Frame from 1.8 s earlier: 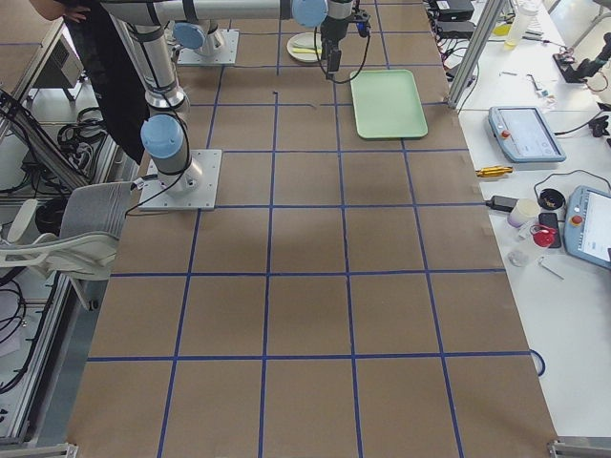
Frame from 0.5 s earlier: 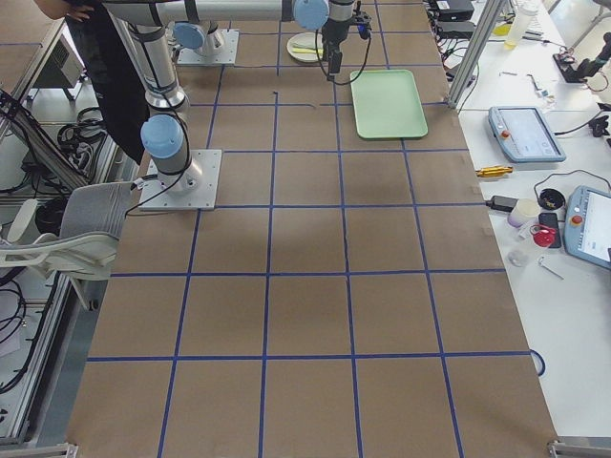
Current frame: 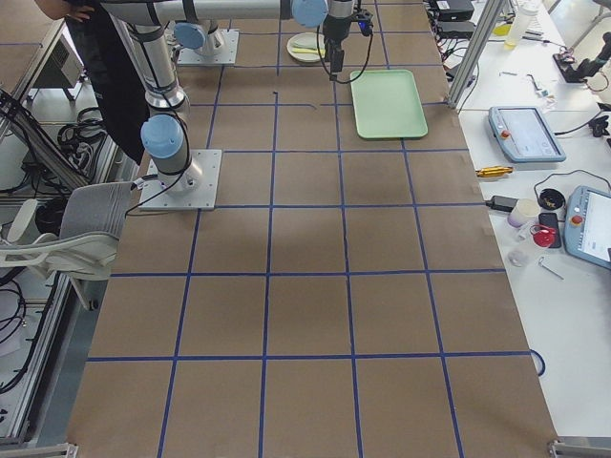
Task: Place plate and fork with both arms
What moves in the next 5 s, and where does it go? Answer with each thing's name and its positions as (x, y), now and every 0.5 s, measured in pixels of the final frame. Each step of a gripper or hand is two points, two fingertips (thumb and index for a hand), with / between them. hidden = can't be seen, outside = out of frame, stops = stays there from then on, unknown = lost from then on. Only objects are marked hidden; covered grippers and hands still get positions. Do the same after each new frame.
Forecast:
white round plate: (306, 48) (306, 48) (306, 48) (306, 48) (306, 48) (306, 48) (306, 48) (306, 47) (306, 46) (310, 44) (320, 32)
robot's left gripper: outside/(313, 2) outside/(313, 1) outside/(313, 4) outside/(316, 8) outside/(320, 1) outside/(314, 8) (310, 18)/(310, 27) (308, 28)/(308, 35) (308, 33)/(308, 34) (313, 28)/(313, 29) (319, 15)/(319, 15)

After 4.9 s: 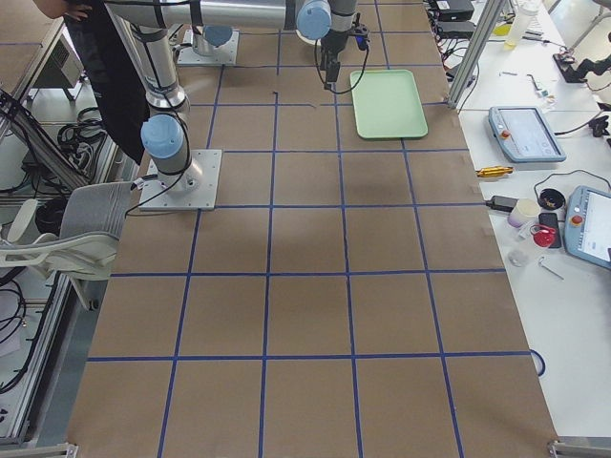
white round plate: (316, 30) (343, 48) (371, 66) (384, 83) (385, 97) stops
yellow plastic fork: hidden hidden (382, 79) (383, 88) (384, 101) stops
pale green spoon: hidden hidden (379, 73) (379, 82) (380, 96) stops
robot's left gripper: (317, 16)/(318, 16) (339, 18)/(339, 19) (366, 49)/(367, 49) (375, 75)/(375, 75) (374, 85)/(375, 85) (379, 77)/(383, 80) (367, 37)/(370, 47) (353, 10)/(353, 19) (348, 9)/(348, 19) stops
robot's right gripper: (323, 71)/(327, 89) (324, 71)/(328, 88) (324, 72)/(327, 90) (324, 74)/(328, 92) (325, 75)/(329, 93) (333, 75)/(336, 93) (360, 80)/(363, 97) (379, 86)/(383, 99) (380, 94)/(384, 107) (378, 99)/(381, 109) (377, 100)/(380, 111)

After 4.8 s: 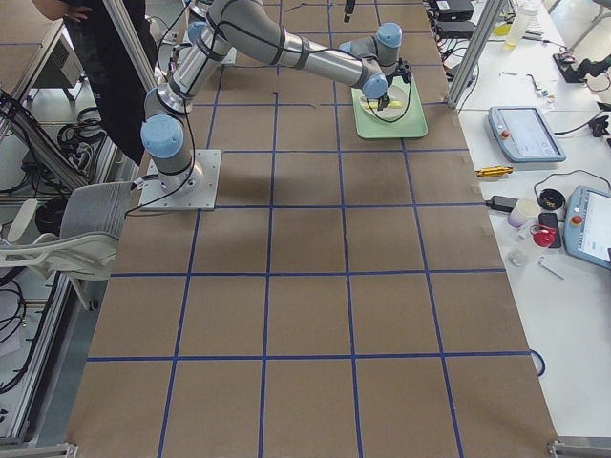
yellow plastic fork: (384, 105) (384, 105) (384, 105) (385, 105) (391, 107) (396, 108) (395, 115) (392, 124) stops
human hand: (91, 10)/(87, 17) (91, 10)/(87, 17) (91, 10)/(87, 17) (91, 10)/(87, 17) (92, 10)/(87, 17) (92, 10)/(88, 17) (92, 11)/(87, 19) (91, 13)/(87, 22) (77, 22)/(74, 32) (53, 37)/(53, 48) (32, 50)/(34, 60)
robot's left gripper: (346, 11)/(346, 20) (346, 11)/(346, 20) (346, 11)/(346, 20) (346, 10)/(346, 19) (347, 9)/(347, 18) (346, 10)/(346, 19) (345, 10)/(345, 19) (345, 9)/(345, 18) (345, 5)/(345, 15) (332, 4)/(336, 16) outside/(328, 10)
robot's right gripper: (377, 99)/(380, 110) (378, 101)/(380, 111) (379, 103)/(380, 110) (380, 104)/(381, 108) (385, 96)/(385, 100) (393, 107)/(393, 111) (385, 122)/(386, 125) (383, 120)/(384, 126) (373, 95)/(376, 112) (349, 66)/(352, 84) (334, 58)/(337, 75)

